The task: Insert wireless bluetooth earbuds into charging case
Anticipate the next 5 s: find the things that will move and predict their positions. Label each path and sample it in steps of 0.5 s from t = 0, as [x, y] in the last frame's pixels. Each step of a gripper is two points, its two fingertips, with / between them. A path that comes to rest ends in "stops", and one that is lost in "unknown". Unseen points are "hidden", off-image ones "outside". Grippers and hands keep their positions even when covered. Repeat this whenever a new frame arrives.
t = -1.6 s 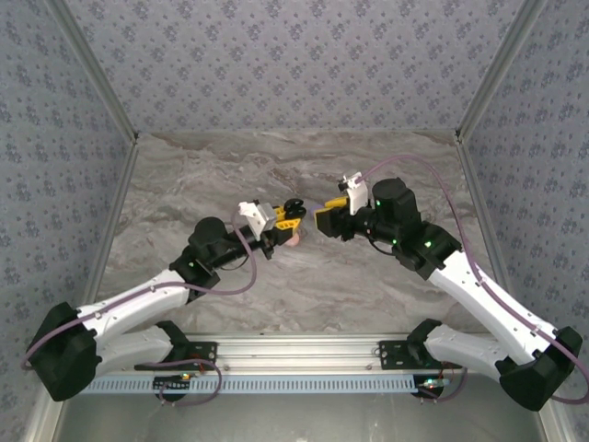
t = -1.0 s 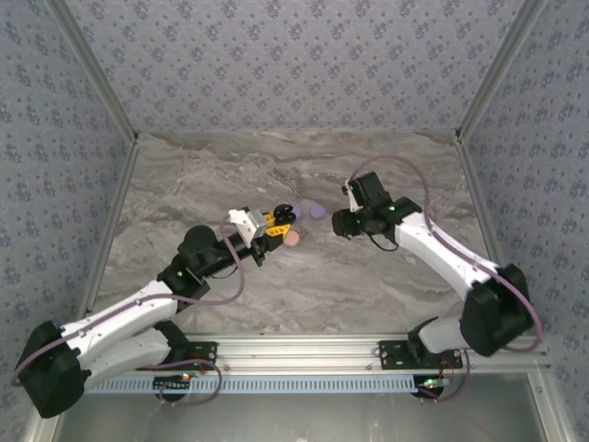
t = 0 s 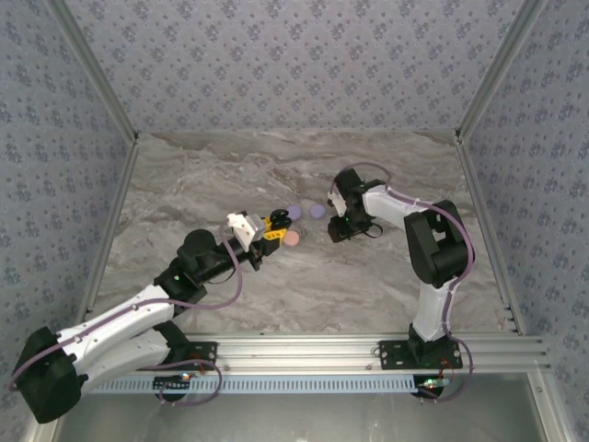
black earbud charging case: [281, 219] [280, 219] [280, 218] [280, 218] [280, 218] [280, 218] [283, 218] [289, 217] [294, 216] stops
robot's left gripper: [281, 224]/[284, 229] [281, 223]/[284, 228] [281, 223]/[284, 228] [281, 223]/[284, 228] [280, 223]/[284, 228] [280, 223]/[284, 228] [282, 224]/[285, 228] [291, 226]/[294, 230] [298, 221]/[301, 225] stops
robot's right gripper: [334, 238]/[348, 233] [335, 243]/[347, 239] [334, 246]/[345, 242] [340, 236]/[352, 233] [337, 237]/[349, 235] [339, 235]/[346, 234] [339, 228]/[345, 227] [330, 198]/[337, 196] [304, 202]/[310, 199] [299, 205]/[305, 202] [297, 212]/[303, 209]

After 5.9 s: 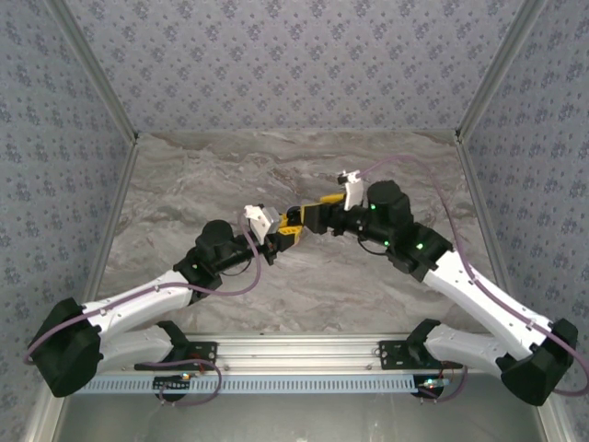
black earbud charging case: [295, 215] [296, 218] [297, 218] hidden hidden [316, 231] [323, 232] hidden [318, 234] stops
robot's left gripper: [298, 221]/[301, 226] [301, 226]/[304, 231] [300, 224]/[303, 229] [302, 227]/[305, 232] [303, 231]/[305, 235] [316, 234]/[320, 236] [324, 236]/[328, 237] [320, 237]/[325, 237] [312, 233]/[324, 235] [278, 208]/[302, 214] [185, 214]/[218, 207]
robot's right gripper: [301, 209]/[319, 201] [295, 220]/[308, 209] [284, 229]/[294, 215] [288, 233]/[299, 216] [300, 221]/[323, 207] [355, 216]/[389, 216] [372, 222]/[406, 225] [376, 223]/[410, 228] [379, 226]/[413, 230] [399, 224]/[435, 231] [415, 238]/[447, 250]

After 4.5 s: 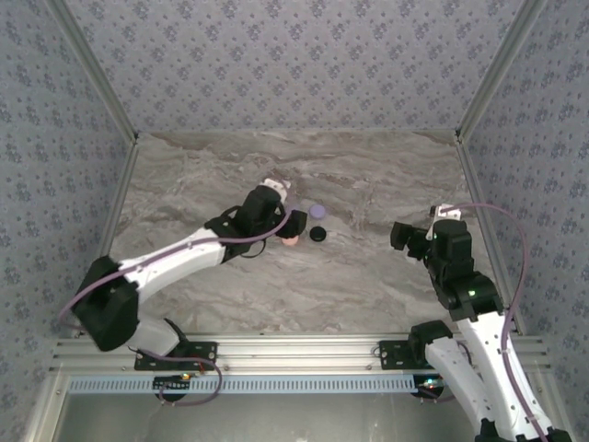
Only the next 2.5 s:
robot's left gripper: [280, 208]/[303, 214] [185, 213]/[219, 206] [173, 211]/[207, 207] [179, 211]/[212, 213] [165, 207]/[196, 203] [167, 210]/[198, 207]
robot's right gripper: [399, 224]/[435, 231] [416, 238]/[448, 250] [394, 216]/[425, 218] [392, 209]/[424, 209] stops

